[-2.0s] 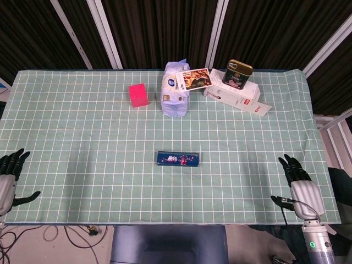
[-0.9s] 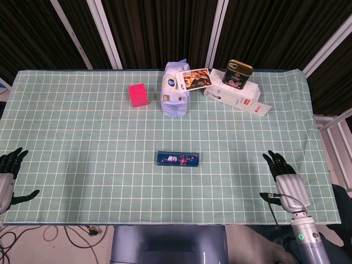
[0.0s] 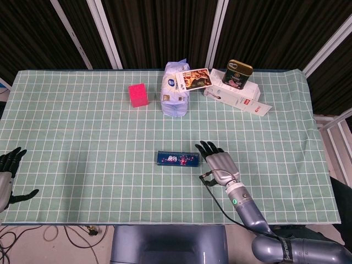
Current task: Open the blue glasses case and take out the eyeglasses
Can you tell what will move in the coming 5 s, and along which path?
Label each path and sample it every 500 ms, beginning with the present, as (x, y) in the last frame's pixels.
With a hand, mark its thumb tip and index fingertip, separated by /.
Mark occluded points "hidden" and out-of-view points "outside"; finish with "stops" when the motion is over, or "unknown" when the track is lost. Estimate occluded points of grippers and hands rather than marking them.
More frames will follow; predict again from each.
right robot hand: (200, 178)/(195, 145) (186, 175)/(181, 144) (184, 173)/(176, 145) (178, 172)/(171, 146) (175, 171)/(170, 147) (171, 170)/(167, 149) (171, 169)/(166, 150) (172, 169)/(167, 151) (172, 169)/(167, 151) (172, 166)/(169, 147) (173, 159)/(174, 137)

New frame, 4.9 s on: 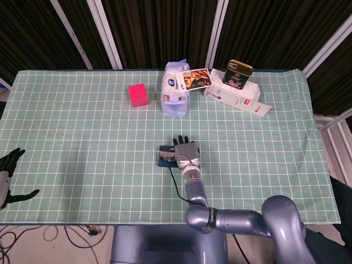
blue glasses case: (179, 157) (179, 153) (179, 151) (179, 151) (179, 152) (178, 153) (174, 163) (176, 180) (194, 184) (201, 183) (202, 182)
wire-frame eyeglasses: (177, 160) (177, 160) (177, 161) (177, 161) (177, 161) (177, 162) (177, 170) (186, 180) (199, 177) (203, 174) (203, 173)
left robot hand: (39, 190)/(25, 150) (38, 190)/(24, 150) (37, 190)/(23, 150) (37, 190)/(23, 150) (38, 190)/(23, 150) (38, 190)/(24, 150) (39, 191)/(24, 151) (38, 190)/(24, 150) (35, 189)/(19, 149) stops
right robot hand: (172, 160)/(174, 139) (176, 153)/(175, 129) (179, 161)/(175, 135) (180, 175)/(174, 150) (172, 179)/(166, 155) (171, 183)/(164, 161) (176, 195)/(169, 174) (194, 207)/(188, 187) (217, 199)/(212, 180) (219, 190)/(215, 174) (215, 186)/(211, 167)

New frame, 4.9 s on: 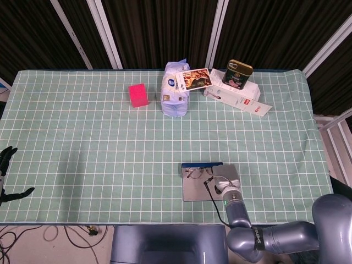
blue glasses case: (202, 182) (202, 182) (202, 182) (202, 182) (202, 182) (203, 182) (203, 183) (203, 184) (202, 183) (196, 178) (190, 171)
wire-frame eyeglasses: (203, 173) (203, 173) (203, 173) (203, 173) (203, 173) (203, 173) (203, 174) (203, 174) (202, 173) (196, 168) (190, 163)
right robot hand: (216, 186)/(211, 168) (212, 182)/(208, 161) (210, 177)/(206, 160) (205, 174)/(202, 160) (205, 173)/(202, 161) (204, 172)/(203, 162) (205, 172)/(203, 163) (204, 172)/(203, 163) (204, 171)/(203, 162) (198, 166)/(196, 158) (192, 161)/(190, 152)

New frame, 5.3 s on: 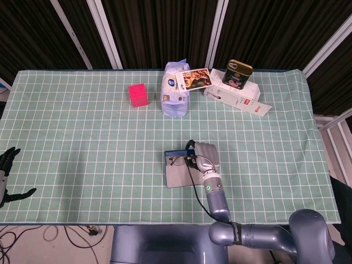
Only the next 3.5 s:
blue glasses case: (186, 167) (184, 168) (184, 161) (177, 151) (171, 145) (170, 137) stops
wire-frame eyeglasses: (186, 160) (190, 178) (190, 171) (188, 169) (189, 172) stops
right robot hand: (189, 158)/(186, 148) (186, 158)/(184, 150) (186, 152)/(184, 142) (179, 143)/(177, 133) (174, 136)/(172, 127) (169, 136)/(169, 106) (179, 147)/(181, 113) (248, 184)/(251, 145)

